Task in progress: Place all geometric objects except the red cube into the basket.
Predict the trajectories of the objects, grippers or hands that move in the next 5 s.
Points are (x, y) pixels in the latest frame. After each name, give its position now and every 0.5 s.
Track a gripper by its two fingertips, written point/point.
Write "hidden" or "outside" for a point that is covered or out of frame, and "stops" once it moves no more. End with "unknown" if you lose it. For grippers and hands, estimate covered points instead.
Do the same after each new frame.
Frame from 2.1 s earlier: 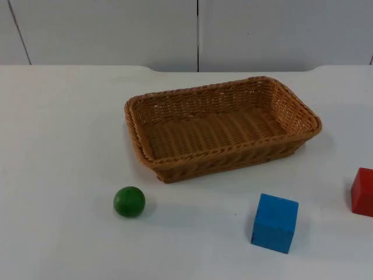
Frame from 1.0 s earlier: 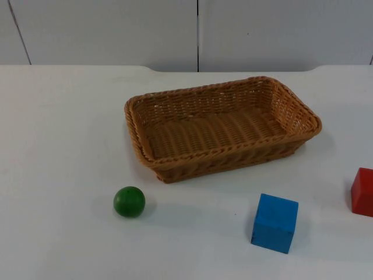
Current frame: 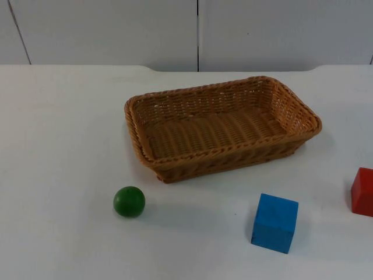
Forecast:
green ball: (129, 202) (129, 202) (129, 202) (129, 202) (129, 202) (127, 199) (117, 183) (131, 120) (167, 98) (180, 119) (176, 125)
left gripper: outside (7, 142)/(0, 138) (94, 169)/(63, 163) (149, 207)/(123, 194) (150, 221)/(123, 201) (136, 215)/(119, 196) (133, 201)/(111, 181) (151, 135)/(124, 119) (184, 109)/(158, 96) (194, 119)/(166, 105) (192, 98)/(147, 82)

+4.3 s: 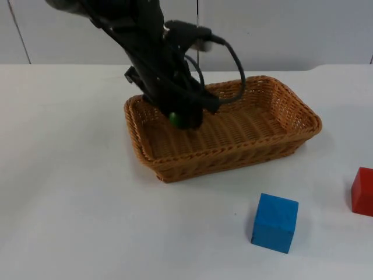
green ball: (181, 116) (177, 122) (174, 129) (171, 132) stops
left gripper: (195, 127)/(174, 114) (193, 107)/(155, 91) (190, 86)/(136, 69) (149, 85)/(97, 67) (51, 113)/(28, 98) outside outside outside outside outside outside
right gripper: outside outside outside outside outside outside outside outside (342, 248)/(368, 190) (286, 235)/(300, 183) (268, 256)/(281, 202)

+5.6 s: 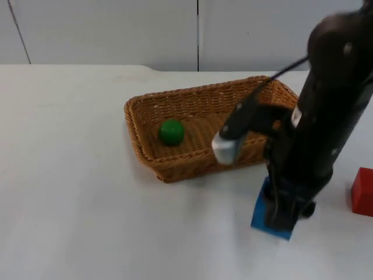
blue cube: (276, 209) (289, 123) (294, 99) (293, 67) (276, 84) (259, 100) (246, 113) stops
right gripper: (276, 228)/(284, 193) (281, 142)/(299, 110) (286, 113)/(305, 86) (279, 73)/(309, 52) (266, 51)/(304, 33) (252, 29)/(299, 15) (241, 11)/(294, 0) outside outside outside outside

